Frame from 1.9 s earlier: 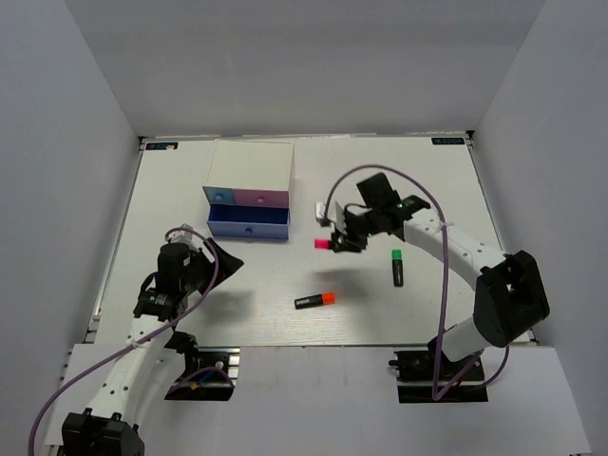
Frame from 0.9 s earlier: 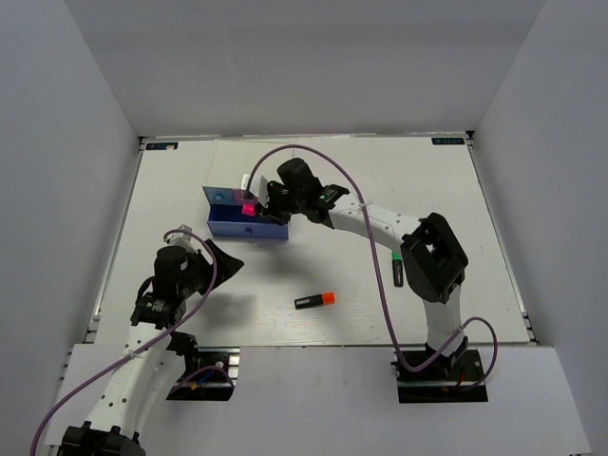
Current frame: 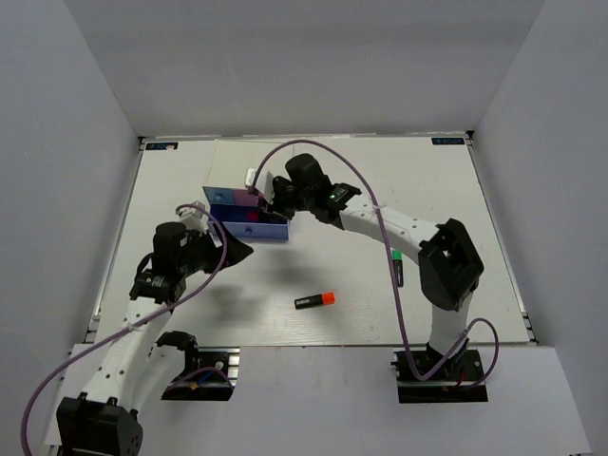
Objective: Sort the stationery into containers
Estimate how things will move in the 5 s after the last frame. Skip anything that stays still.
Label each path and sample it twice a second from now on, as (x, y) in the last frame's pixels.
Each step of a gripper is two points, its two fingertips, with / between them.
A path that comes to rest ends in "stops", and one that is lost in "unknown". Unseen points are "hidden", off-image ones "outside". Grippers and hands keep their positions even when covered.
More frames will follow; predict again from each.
orange-capped highlighter: (314, 300) (314, 300) (314, 301) (314, 302) (314, 286) (308, 242) (325, 220) (331, 214) stops
robot's left gripper: (233, 255)/(252, 249) (281, 248)/(299, 253) (319, 281)/(333, 296) (318, 294)/(328, 308) (319, 297)/(324, 303) (301, 231)/(302, 231) (270, 217)/(270, 217) (248, 262)/(267, 245) (244, 271)/(259, 260) (315, 213)/(327, 211) (327, 215)/(347, 211)
robot's right gripper: (264, 208)/(265, 203) (338, 192)/(342, 189) (384, 210)/(391, 207) (388, 221)/(396, 218) (387, 228)/(397, 224) (388, 229)/(388, 229) (386, 229)/(388, 228) (358, 224)/(376, 210) (332, 213)/(349, 198) (374, 206)/(383, 204) (397, 216)/(412, 215)

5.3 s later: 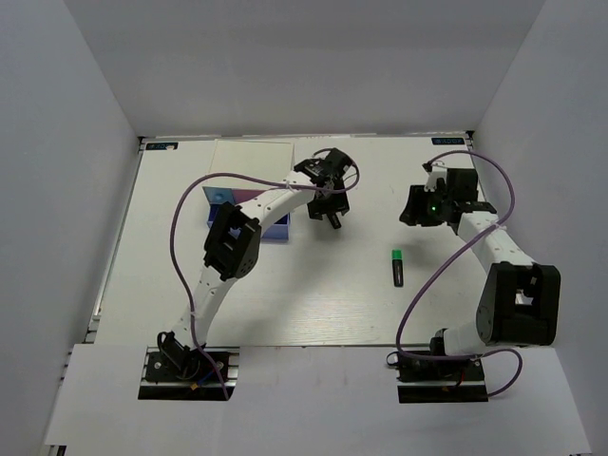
orange-capped highlighter: (331, 214) (330, 214) (326, 214) (321, 216) (325, 218) (329, 219) (280, 219) (253, 212) hidden hidden hidden
robot's left gripper: (322, 218)/(341, 214) (322, 219)/(338, 216) (321, 220)/(334, 218) (313, 226)/(321, 226) (312, 237)/(320, 239) (325, 224)/(333, 225) (282, 230)/(289, 225) (253, 219)/(256, 211) (246, 207)/(248, 199) (251, 209)/(252, 201) (252, 217)/(253, 196)

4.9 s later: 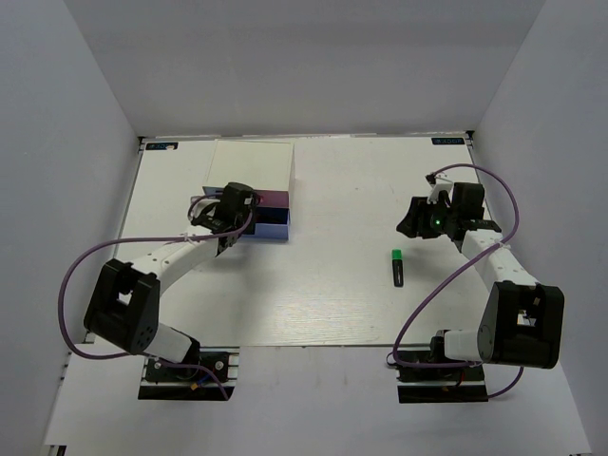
green-capped highlighter: (397, 268) (397, 268) (397, 268) (397, 266) (339, 215) (282, 213) (265, 218) stops
robot's left gripper: (252, 216)/(254, 195) (250, 216)/(259, 194) (229, 254)/(247, 235) (223, 280)/(241, 261) (230, 294)/(247, 274) (230, 294)/(247, 274) (228, 295)/(245, 275) (230, 294)/(245, 276) (243, 269)/(251, 262) (244, 255)/(253, 245) (251, 235)/(259, 225)
robot's right gripper: (398, 227)/(411, 226) (399, 244)/(415, 240) (389, 267)/(405, 261) (392, 263)/(400, 260) (339, 215)/(340, 206) (270, 221)/(268, 212) (257, 222)/(255, 212) (260, 224)/(258, 208) (282, 206)/(282, 205) (343, 227)/(347, 219) (356, 226)/(360, 219)

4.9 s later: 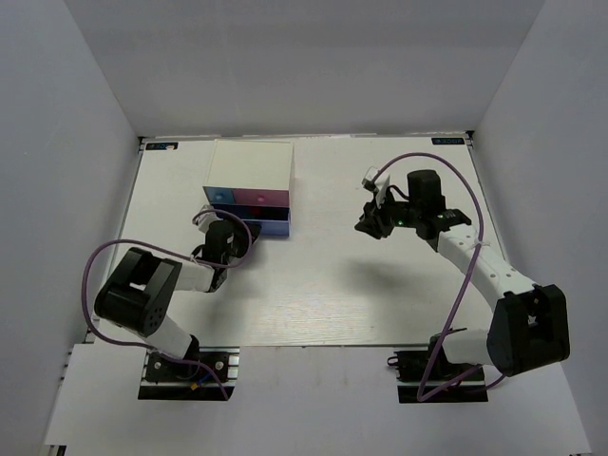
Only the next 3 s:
wide blue drawer: (249, 219) (250, 215) (251, 210) stops
robot's left gripper: (250, 236)/(258, 226) (255, 233)/(263, 223) (261, 224)/(267, 214) (261, 224)/(268, 211) (262, 224)/(271, 209) (265, 236)/(272, 222) (265, 255)/(282, 245)
robot's right gripper: (355, 226)/(360, 219) (359, 229)/(363, 222) (360, 228)/(364, 222) (360, 229)/(365, 222) (361, 231)/(365, 225) (360, 236)/(367, 226) (358, 242)/(375, 225)

